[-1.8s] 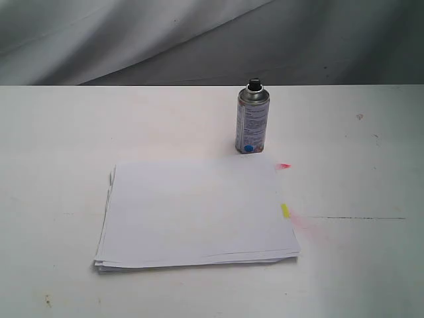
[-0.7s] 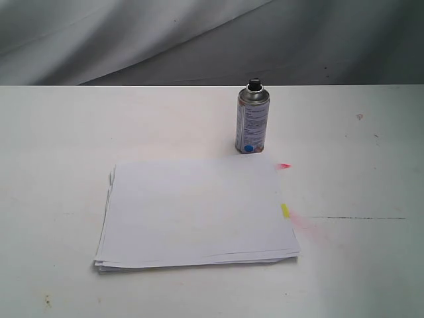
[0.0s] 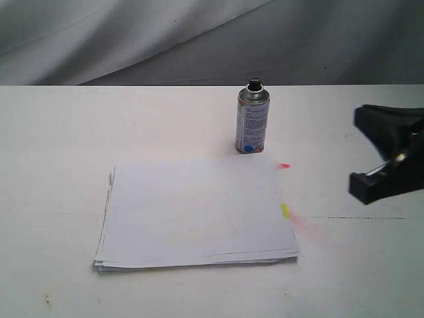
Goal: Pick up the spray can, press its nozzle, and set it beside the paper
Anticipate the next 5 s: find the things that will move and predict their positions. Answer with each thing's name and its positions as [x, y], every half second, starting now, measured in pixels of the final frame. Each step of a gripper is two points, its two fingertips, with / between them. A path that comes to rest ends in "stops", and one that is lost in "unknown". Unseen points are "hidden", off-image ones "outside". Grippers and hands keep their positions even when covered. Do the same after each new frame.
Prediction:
robot's right gripper: [360, 118]/[360, 118] [284, 128]/[284, 128] [284, 128]/[284, 128] [273, 140]/[273, 140] [255, 145]/[297, 135] [242, 143]/[282, 133] [232, 129]/[271, 120] [241, 116]/[280, 110] [242, 119]/[280, 111] [243, 125]/[273, 118] [244, 127]/[271, 119]

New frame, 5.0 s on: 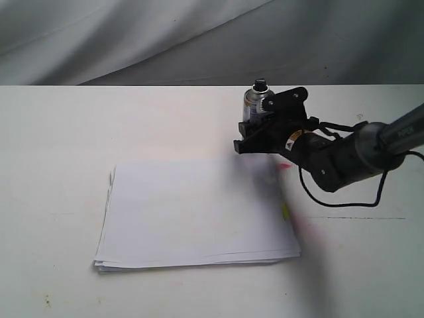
spray can with black nozzle: [258, 118] [266, 82] [264, 81] [255, 99] [246, 136] stops
robot's left gripper: outside outside outside outside outside outside outside outside outside outside [15, 18]/[15, 18]
robot's right gripper: [244, 127]/[271, 119] [250, 95]/[281, 84] [249, 104]/[277, 65] [244, 122]/[265, 81] [244, 154]/[251, 116] [251, 157]/[257, 119] [250, 155]/[256, 118] [250, 155]/[256, 118] [250, 155]/[255, 118] [249, 153]/[253, 116] [248, 153]/[253, 115]

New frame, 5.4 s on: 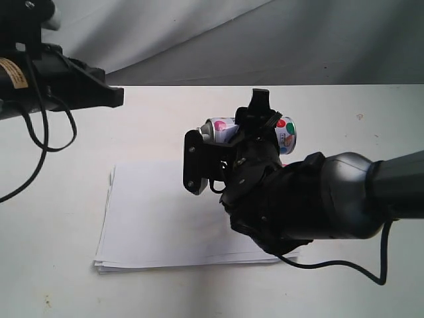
spray can with black nozzle: [248, 136] [248, 136] [250, 138] [246, 141] [249, 144] [249, 146] [249, 146] [249, 146] [252, 146] [259, 146] [260, 145]
robot's left gripper: [104, 81]/[104, 81] [138, 73]/[138, 73] [112, 63]/[112, 63] [143, 138]/[143, 138] [153, 140]/[153, 140] [167, 139]/[167, 139] [181, 155]/[181, 155] [182, 145]/[182, 145] [183, 144]/[183, 144] [203, 148]/[203, 148] [203, 147]/[203, 147]
robot's right gripper: [249, 153]/[253, 116] [249, 153]/[253, 116] [250, 155]/[255, 118] [247, 158]/[253, 121] [250, 162]/[254, 125] [250, 163]/[254, 126] [250, 163]/[254, 126] [250, 163]/[254, 126] [250, 163]/[254, 126] [258, 164]/[263, 127] [258, 163]/[263, 126]

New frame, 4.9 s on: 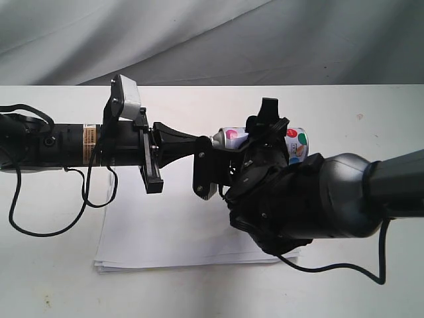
spray can with black nozzle: [260, 146] [264, 144] [264, 144] [267, 146] [269, 126] [270, 106] [272, 86] [310, 34] [311, 91] [295, 126] [294, 133]
robot's left gripper: [203, 147]/[203, 147] [207, 147]/[207, 147] [208, 146]/[208, 146] [210, 147]/[210, 147] [158, 140]/[158, 140] [144, 154]/[144, 154] [145, 157]/[145, 157] [145, 163]/[145, 163] stops
robot's right gripper: [258, 164]/[263, 126] [260, 163]/[265, 126] [261, 163]/[266, 126] [264, 163]/[269, 126] [247, 165]/[250, 128] [250, 171]/[256, 134] [242, 108]/[273, 68] [285, 47]/[329, 30] [291, 102]/[322, 90] [279, 134]/[306, 124] [279, 140]/[305, 129]

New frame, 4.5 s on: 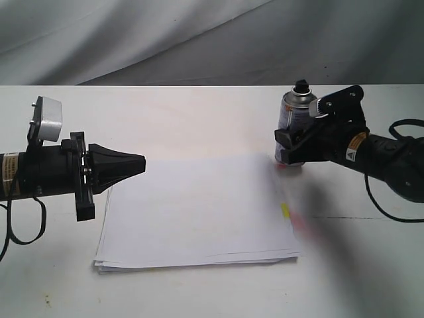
spray can with black nozzle: [295, 126] [294, 133] [293, 138] [295, 138] [297, 140] stops
robot's left gripper: [145, 164]/[145, 164] [146, 166]/[146, 166] [145, 166]/[145, 166] [145, 167]/[145, 167] [146, 168]/[146, 168] [79, 30]/[79, 30] outside outside outside outside outside
robot's right gripper: [279, 134]/[306, 124] [279, 140]/[305, 129] [277, 147]/[303, 134] [280, 146]/[306, 134] [276, 145]/[310, 131] [323, 37]/[371, 26] outside outside outside outside outside

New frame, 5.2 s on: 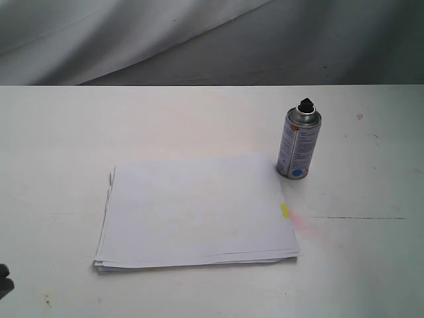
robot's left gripper: [1, 288]/[1, 288] [3, 273]/[3, 273] outside outside outside outside outside outside outside stops

